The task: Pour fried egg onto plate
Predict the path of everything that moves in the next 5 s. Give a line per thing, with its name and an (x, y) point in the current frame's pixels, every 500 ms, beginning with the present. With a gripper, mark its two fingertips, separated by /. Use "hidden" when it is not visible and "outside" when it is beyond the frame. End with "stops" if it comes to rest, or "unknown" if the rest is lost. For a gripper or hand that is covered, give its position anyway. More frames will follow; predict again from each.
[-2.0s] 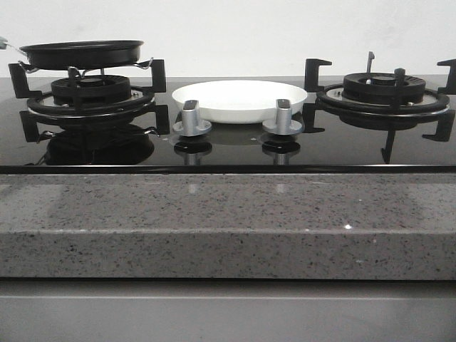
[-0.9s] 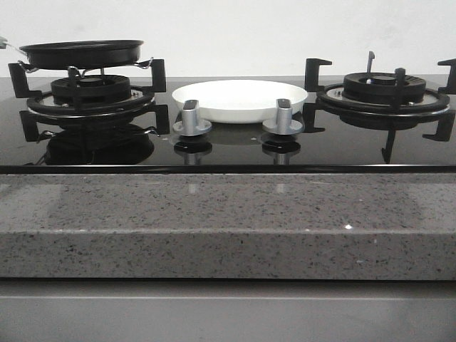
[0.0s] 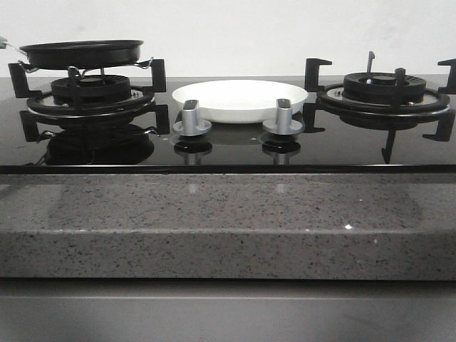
white plate: (239, 101) (239, 101) (239, 101) (239, 101) (239, 101) (239, 101) (239, 101) (239, 101) (239, 99) (234, 84) (228, 15)
robot's right gripper: outside outside outside outside outside outside (325, 42)/(359, 46) (303, 71)/(329, 79) (293, 91)/(315, 98) (301, 85)/(302, 86) outside

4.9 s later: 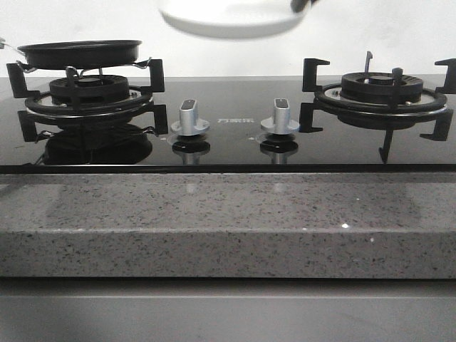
white plate: (232, 12) (218, 25) (221, 95) stops
robot's right gripper: (303, 14)/(304, 15) (308, 7)/(310, 8) (306, 73)/(308, 74) stops

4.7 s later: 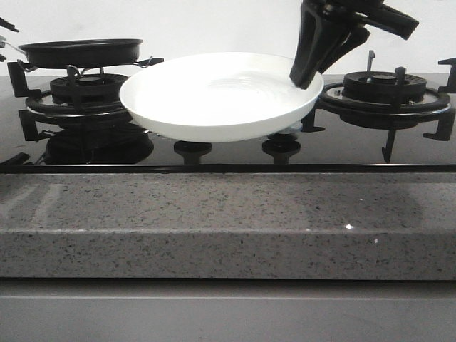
black frying pan: (81, 55) (81, 50) (81, 44) (81, 31) (107, 2) (165, 1) (196, 1) (152, 1) (98, 16) (81, 38) (82, 49)
fried egg: hidden hidden hidden (82, 31) (111, 0) (168, 2) (198, 40) (202, 93) stops

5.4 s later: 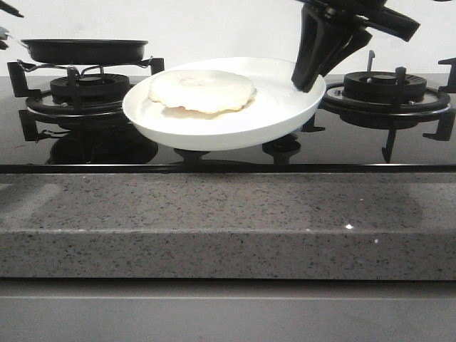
white plate: (224, 104) (224, 104) (224, 104) (224, 104) (224, 104) (224, 101) (207, 26) (230, 68) (233, 96) (234, 101) (234, 101)
fried egg: (202, 93) (202, 93) (202, 93) (202, 93) (202, 93) (202, 90) (189, 16) (217, 61) (222, 89) (223, 94) (223, 94)
robot's right gripper: (308, 78)/(310, 78) (308, 78)/(310, 78) (308, 78)/(310, 78) (308, 78)/(310, 78) (308, 78)/(310, 78) (308, 78)/(310, 78) (293, 12)/(295, 13) (299, 63)/(300, 64) (301, 87)/(307, 89) (307, 21)/(327, 29) outside

